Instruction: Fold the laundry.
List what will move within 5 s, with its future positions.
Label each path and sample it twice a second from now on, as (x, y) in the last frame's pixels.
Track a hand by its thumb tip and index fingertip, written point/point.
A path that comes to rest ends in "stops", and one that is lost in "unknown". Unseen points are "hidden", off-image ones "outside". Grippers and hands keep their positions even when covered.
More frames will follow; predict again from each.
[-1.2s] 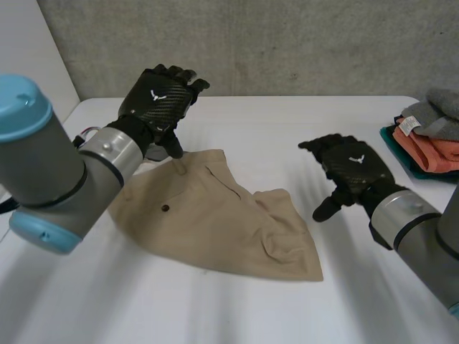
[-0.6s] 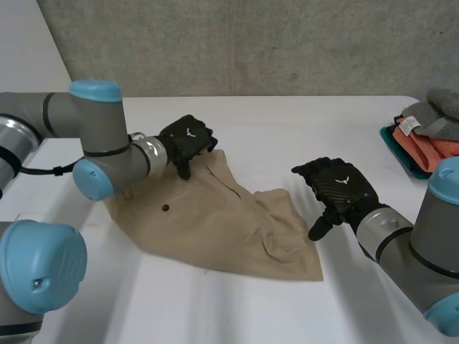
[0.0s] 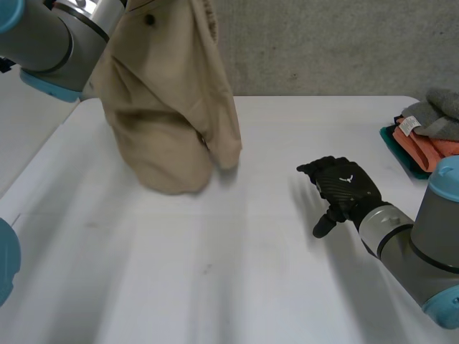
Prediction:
khaki shorts: (169, 90) (193, 114) (216, 138) (237, 157) (236, 150) (210, 159) (200, 176) (193, 164) (194, 149) (171, 206) (178, 204)
left black robot hand: outside outside outside (155, 178)/(172, 137) (162, 142)/(173, 120) (141, 87)/(148, 56) (145, 167)/(156, 113) (146, 193)/(158, 154) (133, 102)/(134, 89) (140, 166)/(151, 120) (141, 237)/(160, 183)
right black robot hand: (316, 234)/(298, 168) (316, 217)/(296, 165) (315, 199)/(295, 162) (309, 168)/(289, 143) (290, 111)/(278, 87) (288, 155)/(283, 134) (268, 155)/(264, 135) (265, 141)/(257, 119) (298, 154)/(283, 130) (256, 210)/(241, 179) (255, 197)/(242, 171)

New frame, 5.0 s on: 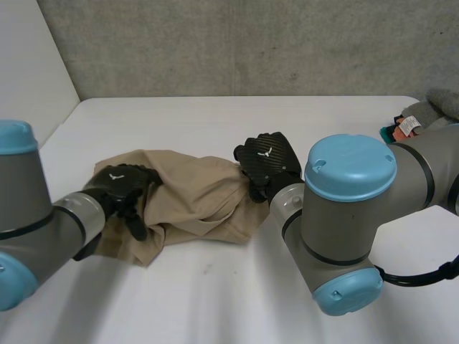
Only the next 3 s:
khaki shorts: (178, 204) (186, 168) (169, 107) (198, 169) (209, 194) stops
left black robot hand: (141, 237)/(160, 183) (142, 152)/(148, 131) outside (137, 76)/(138, 8) (130, 162)/(142, 101) (121, 281)/(146, 233) (118, 271)/(136, 240)
right black robot hand: (255, 197)/(242, 171) (276, 153)/(264, 125) outside (303, 93)/(307, 24) (304, 163)/(294, 105) (304, 256)/(278, 216) (308, 233)/(284, 200)

